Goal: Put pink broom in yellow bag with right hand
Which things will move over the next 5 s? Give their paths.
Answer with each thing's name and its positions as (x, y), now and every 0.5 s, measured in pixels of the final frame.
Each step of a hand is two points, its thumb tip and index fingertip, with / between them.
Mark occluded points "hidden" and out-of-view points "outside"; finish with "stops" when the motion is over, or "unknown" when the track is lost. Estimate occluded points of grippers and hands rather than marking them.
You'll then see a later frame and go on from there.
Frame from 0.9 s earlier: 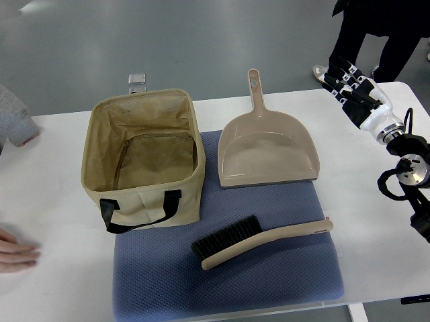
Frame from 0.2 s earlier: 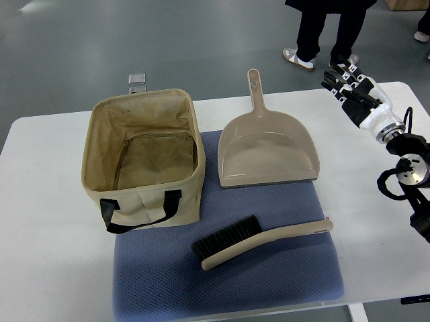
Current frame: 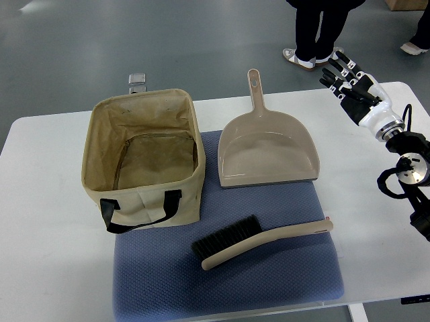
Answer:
white and black robot hand: (341, 90)/(337, 52) (344, 86)/(339, 47) (349, 81)/(343, 41) (349, 81)/(342, 40) (350, 82)/(332, 34) (277, 161)/(252, 105) (280, 229)/(233, 188) (294, 240)/(246, 205) (294, 239)/(257, 217) (294, 240)/(268, 227) (294, 240)/(272, 228)

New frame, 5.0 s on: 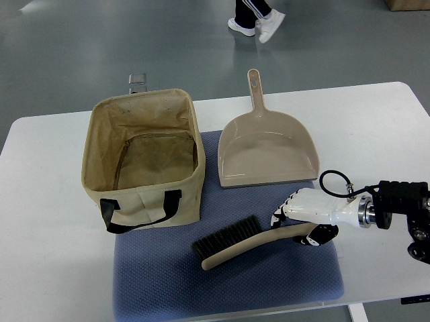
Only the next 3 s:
pink broom with black bristles: (255, 240) (256, 198) (255, 135) (220, 83) (170, 110) (166, 142) (161, 142)
white and black robot hand: (294, 240)/(272, 228) (294, 185)/(278, 176) (295, 115)/(282, 107) (265, 60)/(251, 51) (213, 74)/(190, 51) (225, 84)/(202, 41) (269, 62)/(274, 21)

